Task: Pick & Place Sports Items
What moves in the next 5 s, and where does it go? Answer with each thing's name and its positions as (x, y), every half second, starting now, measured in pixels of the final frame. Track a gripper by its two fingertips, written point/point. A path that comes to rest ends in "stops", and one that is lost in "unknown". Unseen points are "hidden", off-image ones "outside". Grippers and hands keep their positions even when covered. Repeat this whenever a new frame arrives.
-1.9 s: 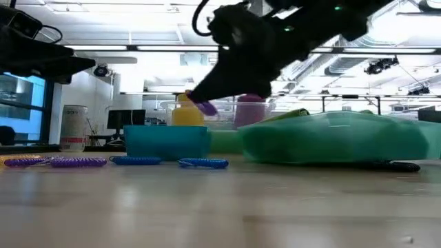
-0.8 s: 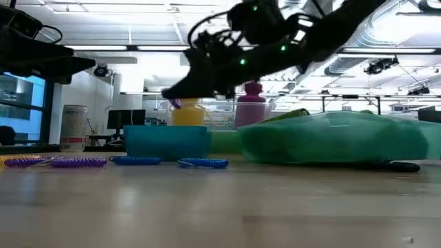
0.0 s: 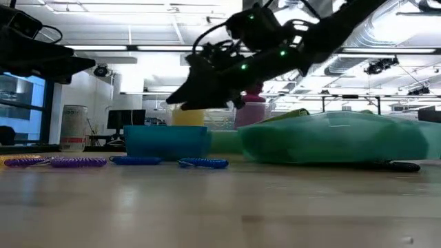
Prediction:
translucent green bin with jump ropes: (342, 139) (342, 139) (342, 139) (342, 139) (342, 139) (342, 139) (345, 140) (354, 139) (328, 128) (310, 139) (301, 144)
right gripper: (166, 101)/(181, 107) (222, 79)/(232, 86) (300, 86)/(295, 91) (378, 93)/(358, 96) (440, 103)/(408, 105) (440, 122)/(408, 123) (432, 134)/(411, 133) (407, 131)/(404, 130) (368, 122)/(367, 120) (343, 135)/(341, 133) (330, 139)/(326, 137)

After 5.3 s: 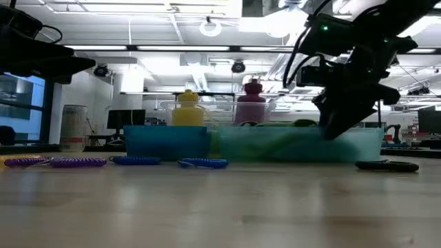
black coil keychain: (387, 166) (387, 166) (387, 166) (387, 166) (380, 165) (369, 162) (369, 156) (265, 83) (207, 38) (193, 41) (180, 68)
right gripper: (328, 139)/(321, 136) (333, 115)/(327, 114) (361, 100)/(352, 102) (387, 126)/(367, 130) (387, 163)/(369, 161) (382, 168)/(368, 166) (373, 161)/(365, 160) (269, 79)/(269, 80) (209, 32)/(212, 35) (195, 35)/(198, 39) (179, 65)/(182, 68)

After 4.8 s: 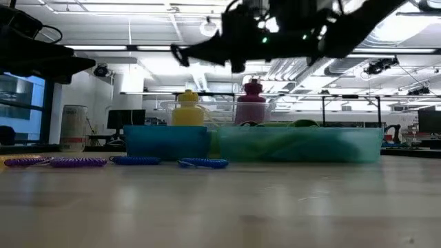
black coil keychain: (180, 55) (181, 88) hidden hidden hidden hidden hidden hidden hidden hidden hidden
right gripper: (181, 51)/(183, 54) (176, 85)/(179, 88) (173, 95)/(181, 101) (198, 60)/(205, 70) (278, 27)/(276, 48) (347, 37)/(338, 63) outside outside outside outside outside

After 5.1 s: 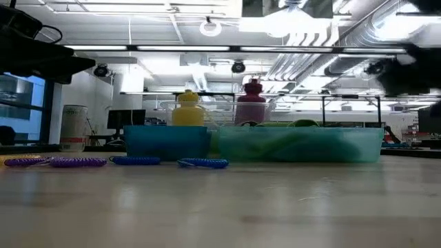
blue coil keychain: hidden (369, 114) (257, 49) (207, 17) (202, 38) (187, 80) (169, 117) hidden hidden hidden hidden
right gripper: outside (362, 103)/(359, 101) (252, 35)/(253, 35) (205, 2)/(207, 5) (197, 23)/(200, 27) (182, 62)/(186, 66) (171, 83)/(178, 90) (168, 78)/(178, 89) (161, 45)/(167, 61) (193, 92)/(199, 91) (201, 108)/(203, 99)

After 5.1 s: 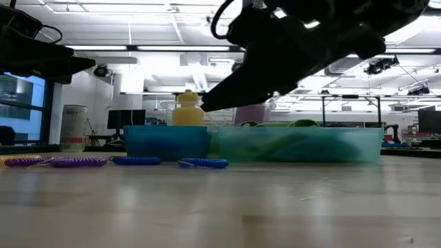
blue coil keychain: (203, 163) (203, 163) (203, 163) (205, 163) (209, 162) (204, 141) (187, 84) (177, 49) (189, 92) hidden hidden
right gripper: (201, 108)/(202, 99) (199, 106)/(198, 96) (195, 134)/(193, 129) (195, 160)/(193, 156) (199, 168)/(197, 164) (195, 144)/(193, 142) (178, 82)/(179, 83) (169, 43)/(172, 47) (179, 84)/(184, 88) (176, 90)/(185, 97) (163, 75)/(171, 84)

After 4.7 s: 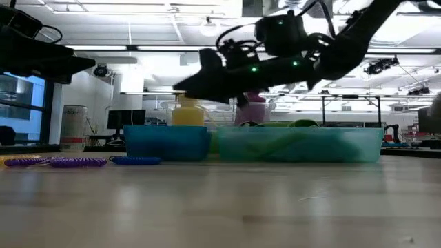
right gripper: (172, 87)/(184, 95) (158, 67)/(162, 77) (170, 44)/(173, 58) (199, 23)/(200, 38) (252, 24)/(247, 38) (316, 41)/(304, 53) (364, 48)/(345, 61) (392, 51)/(367, 63) (404, 49)/(380, 63) (403, 52)/(379, 63) (402, 54)/(378, 64)

